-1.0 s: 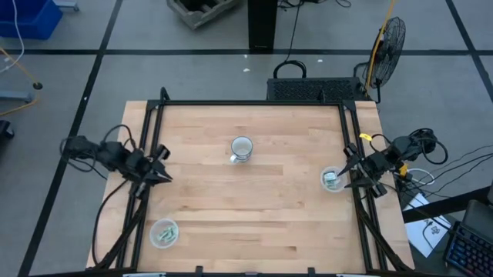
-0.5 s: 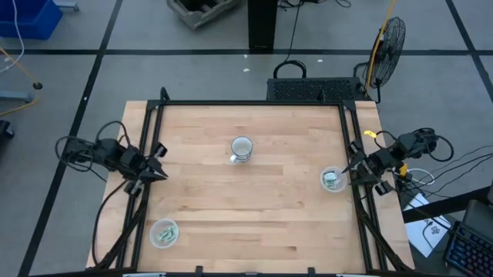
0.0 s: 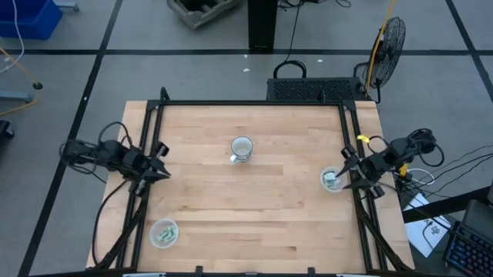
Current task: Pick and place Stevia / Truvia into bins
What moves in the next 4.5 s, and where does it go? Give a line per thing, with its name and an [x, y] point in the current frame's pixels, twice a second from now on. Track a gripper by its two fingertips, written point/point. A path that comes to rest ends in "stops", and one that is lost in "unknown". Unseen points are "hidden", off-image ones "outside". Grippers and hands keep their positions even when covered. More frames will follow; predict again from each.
robot's left gripper: [171, 176]/[170, 178] [178, 180]/[177, 181] [183, 181]/[182, 183] stops
robot's right gripper: [345, 187]/[339, 177] [332, 195]/[326, 185] [328, 197]/[322, 188] [324, 200]/[318, 191] stops

